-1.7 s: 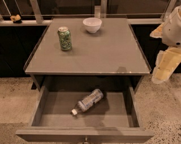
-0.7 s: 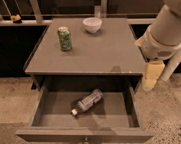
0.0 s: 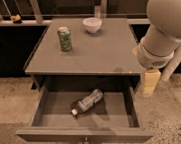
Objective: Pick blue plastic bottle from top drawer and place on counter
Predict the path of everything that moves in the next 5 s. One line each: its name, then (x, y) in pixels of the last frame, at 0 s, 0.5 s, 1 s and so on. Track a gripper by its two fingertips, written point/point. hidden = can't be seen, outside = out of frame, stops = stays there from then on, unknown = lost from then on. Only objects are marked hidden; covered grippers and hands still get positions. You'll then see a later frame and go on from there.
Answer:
robot gripper with yellow fingers: (132, 51)/(147, 95) (128, 65)/(147, 109) (119, 81)/(141, 122) (113, 85)/(135, 124) (112, 87)/(134, 124) (114, 88)/(135, 124) (115, 89)/(136, 123) (111, 93)/(130, 126) (106, 96)/(124, 128) (100, 94)/(119, 126) (98, 93)/(117, 125)

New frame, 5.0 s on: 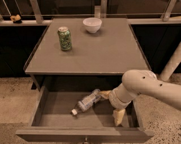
clear plastic bottle with blue label: (88, 102) (88, 102) (88, 102) (88, 102) (88, 102) (88, 102) (89, 104) (90, 107) stops
robot gripper with yellow fingers: (98, 93)/(117, 125) (93, 91)/(113, 122) (89, 89)/(109, 119) (86, 88)/(106, 117) (82, 87)/(103, 114) (80, 91)/(101, 117) (82, 95)/(101, 118) (85, 100)/(101, 118) (87, 102)/(101, 117) (87, 103)/(100, 117) (87, 102)/(98, 114)

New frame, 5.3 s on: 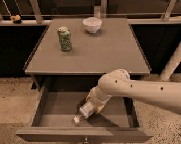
clear plastic bottle with blue label: (90, 108) (90, 105) (92, 105) (97, 100) (109, 86) (113, 79) (119, 67) (119, 63) (116, 56) (110, 46) (108, 43)
robot gripper with yellow fingers: (86, 101)/(96, 113) (87, 97)/(97, 111) (90, 97)/(100, 110) (95, 91)/(104, 105) (107, 77)/(116, 92) (110, 71)/(119, 86) (116, 57)/(125, 73) (116, 54)/(125, 70) (113, 47)/(122, 63) (108, 37)/(116, 53) (105, 34)/(114, 51)

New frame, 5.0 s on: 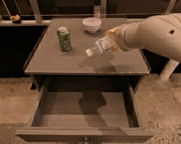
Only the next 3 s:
clear plastic bottle with blue label: (108, 43) (111, 43) (111, 47) (111, 47) (111, 47) (113, 48) (119, 50)
robot gripper with yellow fingers: (105, 34)/(114, 51) (108, 35)/(116, 52) (109, 39)/(117, 55) (109, 39)/(117, 55) (108, 39)/(117, 55) (108, 36)/(118, 58) (106, 26)/(121, 64)

